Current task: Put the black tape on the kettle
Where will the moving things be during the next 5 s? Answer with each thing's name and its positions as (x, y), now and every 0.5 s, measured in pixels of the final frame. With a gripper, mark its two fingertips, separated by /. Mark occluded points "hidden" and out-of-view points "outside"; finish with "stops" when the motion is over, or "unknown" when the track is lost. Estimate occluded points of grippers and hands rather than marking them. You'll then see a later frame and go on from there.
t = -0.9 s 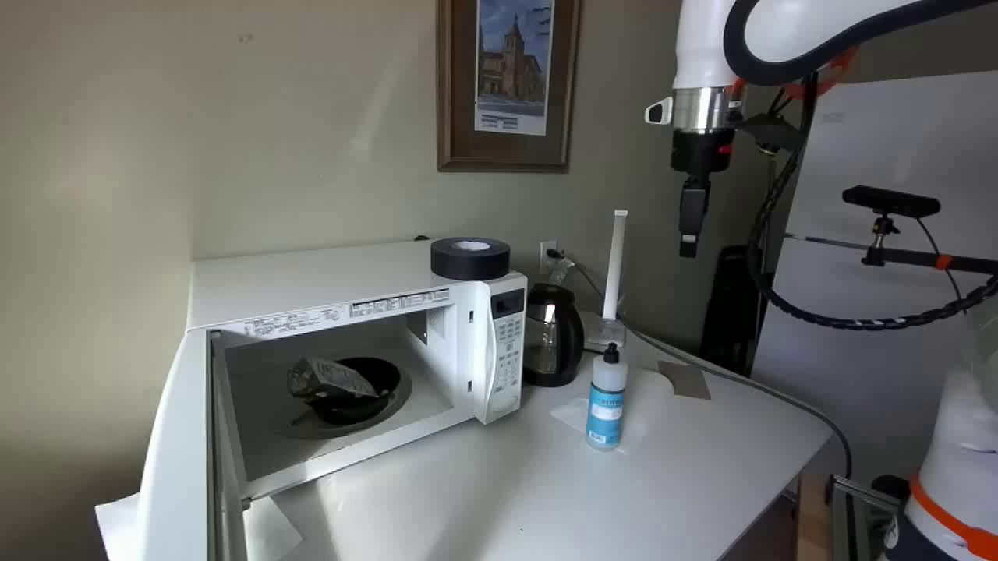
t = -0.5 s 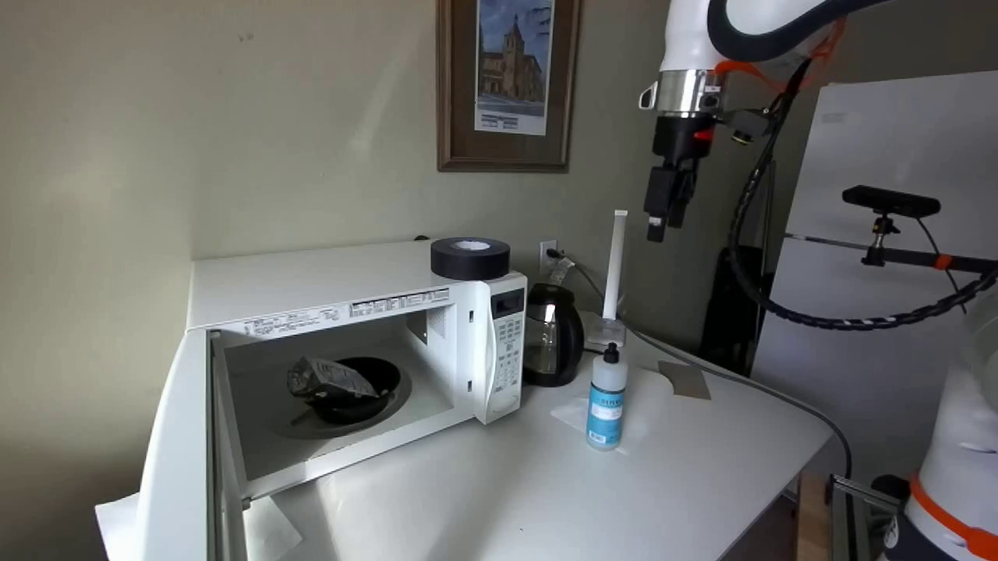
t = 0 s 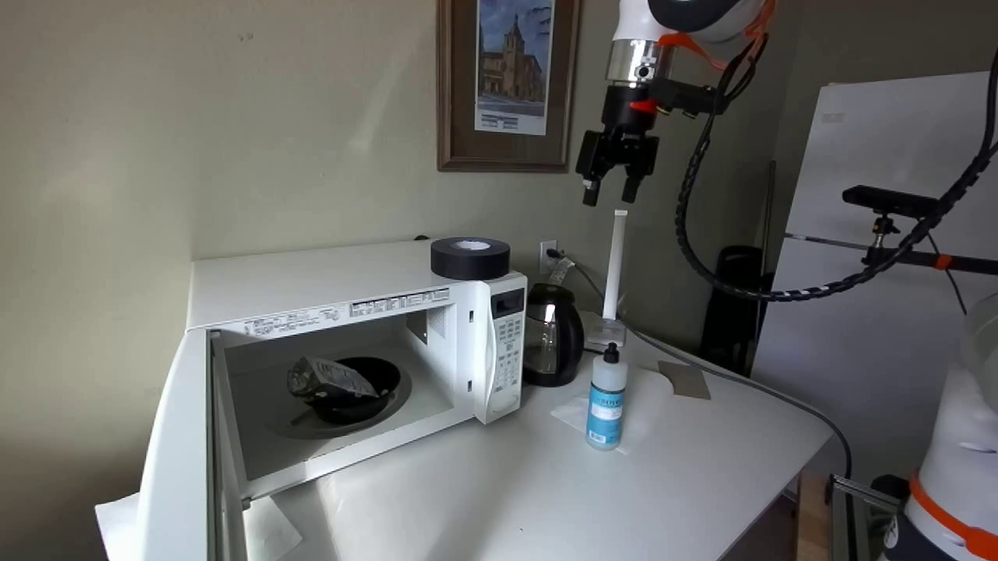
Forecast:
black tape roll: (469, 257) (469, 257) (469, 257) (469, 257) (469, 257) (469, 257) (469, 257) (469, 257) (471, 258) (502, 258) (545, 258)
gripper: (627, 202)/(592, 206) (626, 203)/(589, 207) (570, 229)/(527, 224) (522, 240)/(480, 230) (533, 239)/(490, 235) (532, 251)/(488, 247) (524, 248)/(481, 243) (522, 260)/(482, 256) (512, 265)/(490, 263) (529, 256)/(508, 253) (599, 243)/(579, 239)

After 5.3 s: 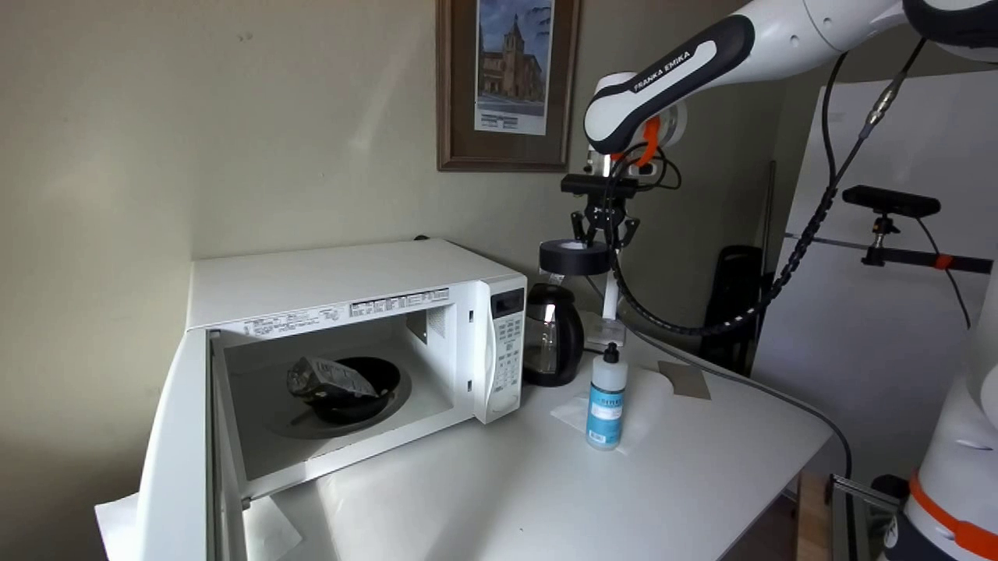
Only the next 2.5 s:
black tape roll: (574, 257) (564, 266) (554, 276) (548, 282) stops
gripper: (611, 264)/(592, 261) (595, 282)/(577, 278) (582, 285)/(565, 280) (580, 290)/(563, 286) (581, 273)/(550, 263) (596, 221)/(556, 212)

